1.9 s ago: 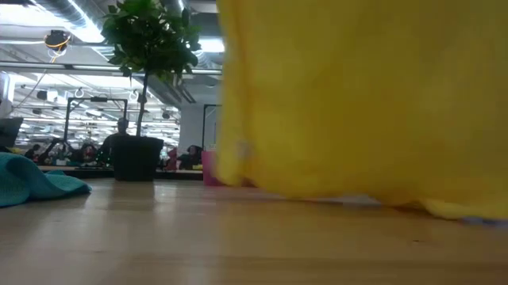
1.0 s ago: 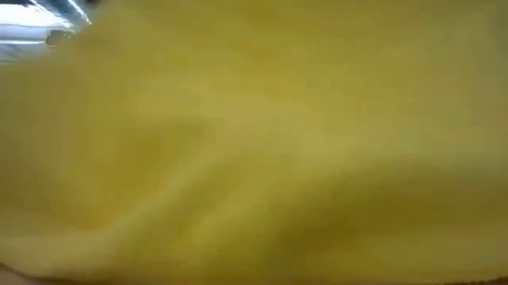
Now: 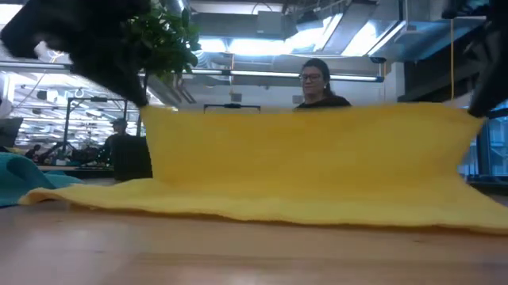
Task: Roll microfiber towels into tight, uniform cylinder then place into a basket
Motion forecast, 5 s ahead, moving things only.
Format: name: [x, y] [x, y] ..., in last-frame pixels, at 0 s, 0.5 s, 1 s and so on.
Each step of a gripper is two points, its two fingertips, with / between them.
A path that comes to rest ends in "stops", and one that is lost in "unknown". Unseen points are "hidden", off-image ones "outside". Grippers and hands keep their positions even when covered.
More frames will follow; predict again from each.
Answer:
yellow microfiber towel: [298, 170] [294, 184] [290, 192] [277, 201] [274, 203] [274, 203] [274, 203] [281, 204] [290, 205] [302, 199] [308, 201]
left gripper: [141, 108]/[148, 105] [104, 139]/[111, 136] [87, 123]/[96, 119] [67, 111]/[91, 112] [91, 129]/[116, 129] [125, 155]/[148, 151] [156, 181]/[172, 177] [162, 164]/[170, 162] [164, 136]/[169, 133] [151, 115]/[158, 112] [111, 133]/[127, 131]
right gripper: [469, 113]/[478, 117] outside outside outside outside outside [432, 190]/[441, 192] [447, 203]/[456, 206] [458, 201]/[469, 204] [427, 158]/[438, 162] [437, 165]/[450, 169]

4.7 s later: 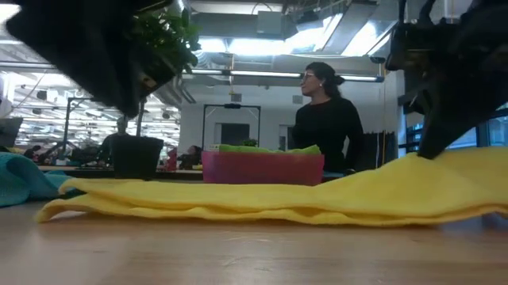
yellow microfiber towel: [306, 198] [310, 203] [310, 203] [310, 203] [310, 203] [310, 203] [310, 203] [308, 200] [303, 180] [314, 149] [314, 169]
left gripper: [129, 119]/[136, 116] [98, 142]/[121, 141] [108, 148]/[134, 146] [105, 165]/[134, 158] [84, 199]/[127, 184] [93, 196]/[130, 183] [104, 193]/[131, 182] [121, 175]/[133, 168] [149, 108]/[157, 100] [182, 49]/[189, 41] [145, 113]/[155, 105]
right gripper: [418, 155]/[429, 159] [449, 172]/[464, 175] outside outside outside outside outside outside outside outside outside

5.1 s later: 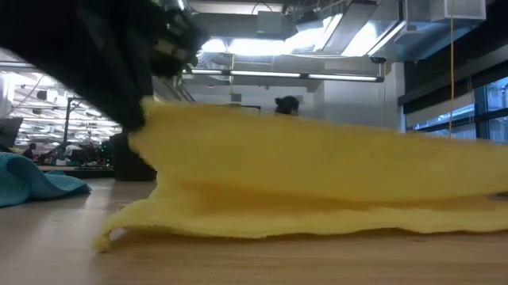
yellow microfiber towel: [314, 176] [310, 189] [307, 201] [306, 209] [306, 209] [306, 209] [306, 209] [306, 214] [321, 219] [328, 221] [330, 221]
left gripper: [134, 131]/[144, 123] outside outside [221, 17]/[262, 19] [208, 87]/[261, 78] [203, 114]/[243, 110] [203, 148]/[208, 144] [199, 158]/[203, 153] [196, 150]/[201, 146] [184, 163]/[195, 157] [170, 181]/[188, 173]
right gripper: outside outside outside outside outside outside outside [414, 184]/[433, 182] [394, 185]/[409, 185] [360, 175]/[374, 177] [324, 163]/[338, 166]

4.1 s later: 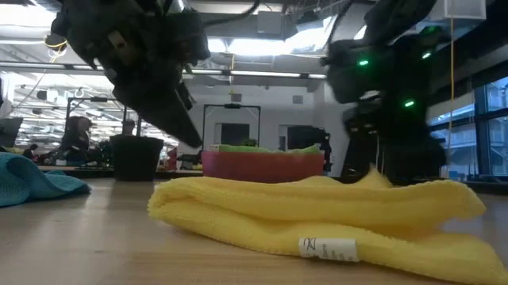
yellow microfiber towel: [325, 220] [328, 221] [331, 221] [333, 222] [324, 219] [315, 217] [306, 215] [314, 216] stops
left gripper: [195, 148]/[201, 143] [182, 166]/[194, 160] [168, 184]/[187, 177] [154, 203]/[179, 193] [155, 173]/[175, 165] [157, 143]/[170, 137] [158, 113]/[165, 109] outside outside outside outside
right gripper: [389, 185]/[403, 185] [353, 173]/[367, 174] [317, 160]/[331, 164] [281, 148]/[294, 153] [275, 161]/[291, 166] [270, 174]/[288, 179] [264, 187]/[284, 192] [262, 186]/[279, 190] [268, 136]/[293, 147] [358, 150]/[425, 141] [400, 182]/[496, 187]

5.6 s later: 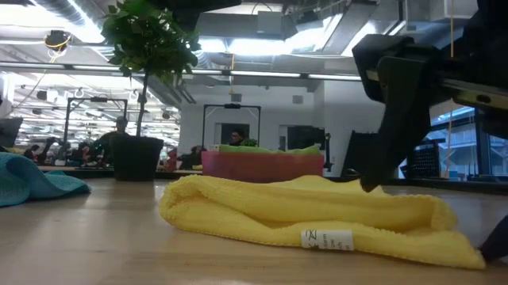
yellow microfiber towel: [316, 216] [309, 193] [303, 169] [304, 152] [327, 157] [329, 160] [332, 161] [350, 164] [368, 167] [377, 183] [371, 192]
left gripper: [235, 5]/[241, 2] [227, 25]/[234, 20] [220, 46]/[226, 39] [216, 75]/[223, 67] [236, 133]/[244, 120] [285, 161]/[286, 130] [287, 145]/[287, 130] [292, 127]/[293, 115] [297, 109]/[300, 101] [298, 141]/[302, 135] [295, 171]/[301, 167]
right gripper: [366, 189]/[482, 255] [357, 160]/[435, 196] [347, 130]/[389, 138] [345, 109]/[356, 93] [366, 120]/[371, 102] [363, 121]/[367, 103] [369, 123]/[373, 105] [389, 123]/[392, 109] [409, 124]/[411, 112] [406, 156]/[409, 146] [407, 180]/[404, 171]

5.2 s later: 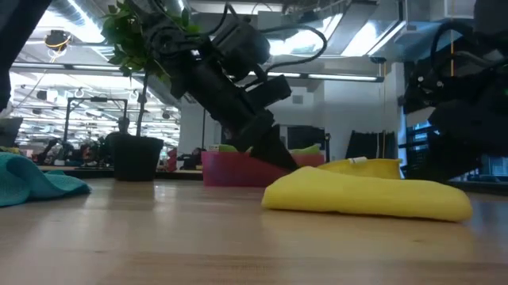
yellow microfiber towel: [367, 192] [367, 192] [367, 192] [367, 192] [367, 192] [371, 194] [372, 195] [375, 196] [375, 198] [370, 197] [375, 199]
left gripper: [293, 173]/[301, 169] [308, 131]/[316, 127] [306, 66]/[316, 57] [320, 126]/[327, 119] [311, 186]/[316, 182] [307, 201]/[314, 197] stops
right gripper: [413, 182]/[405, 173] [408, 160]/[402, 152] [371, 132]/[368, 127] [323, 156]/[327, 156] [305, 170]/[312, 172] [291, 158]/[297, 163] [296, 169]/[303, 173] [291, 160]/[297, 165] [304, 188]/[312, 191] [298, 177]/[310, 179] [302, 175]/[313, 178]

